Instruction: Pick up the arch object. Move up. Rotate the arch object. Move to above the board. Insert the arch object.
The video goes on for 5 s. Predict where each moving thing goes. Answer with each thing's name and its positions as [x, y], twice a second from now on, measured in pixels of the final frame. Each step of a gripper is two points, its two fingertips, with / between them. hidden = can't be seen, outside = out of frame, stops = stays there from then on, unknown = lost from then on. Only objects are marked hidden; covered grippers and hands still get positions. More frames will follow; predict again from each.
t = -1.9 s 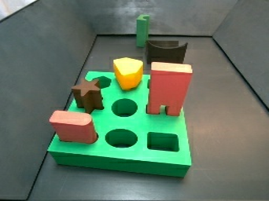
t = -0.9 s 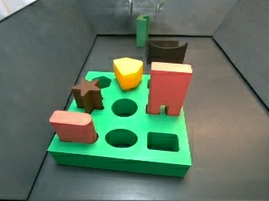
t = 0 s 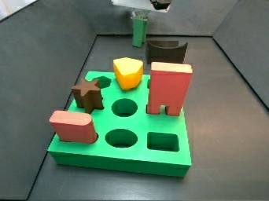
green arch block: [140, 31] [140, 29] [141, 26] [134, 16] [127, 7] [122, 1] [120, 1] [120, 0] [120, 10] [120, 26] [121, 42]
gripper: [144, 29]/[135, 28] [144, 28]/[135, 26] [145, 24]/[136, 22] [144, 10]/[134, 9] outside outside outside outside [125, 3]/[112, 3] [125, 23]/[113, 23] [126, 40]/[114, 40]

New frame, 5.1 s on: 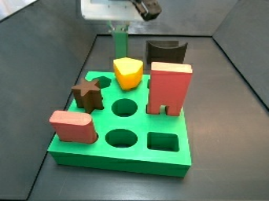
green arch block: [121, 45] [121, 45] [121, 45] [121, 45] [121, 45] [121, 45] [121, 45] [121, 45] [121, 45] [122, 43] [123, 32]
gripper: [126, 43]/[114, 42] [134, 39]/[108, 39] [133, 21]/[106, 21] [133, 21]/[106, 19] [130, 22]/[109, 17] [127, 23]/[112, 16] [122, 24]/[116, 16] [119, 25]/[119, 16] [119, 41]/[120, 30] [120, 48]/[120, 43] [121, 34]/[122, 29]

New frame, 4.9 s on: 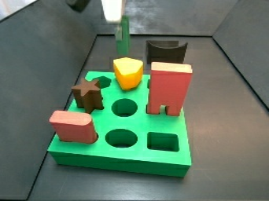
green arch block: [123, 36] [122, 18] [122, 3] hidden hidden hidden hidden hidden hidden hidden [155, 10]
gripper: [121, 37]/[122, 33] [120, 19]/[121, 15] outside outside outside outside outside outside outside outside outside

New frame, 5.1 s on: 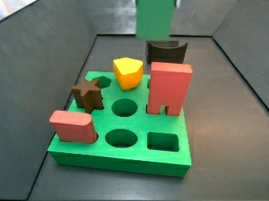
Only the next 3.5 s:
green arch block: [155, 10] [166, 37] [171, 53] [166, 63] [166, 64] [167, 66] [165, 73] [164, 77]
gripper: [169, 10]/[147, 9] [177, 40]/[157, 39] [179, 58]/[161, 57] [173, 68]/[157, 67] [174, 70]/[157, 68] [174, 72]/[157, 70] [174, 76]/[157, 75] [170, 87]/[155, 86]

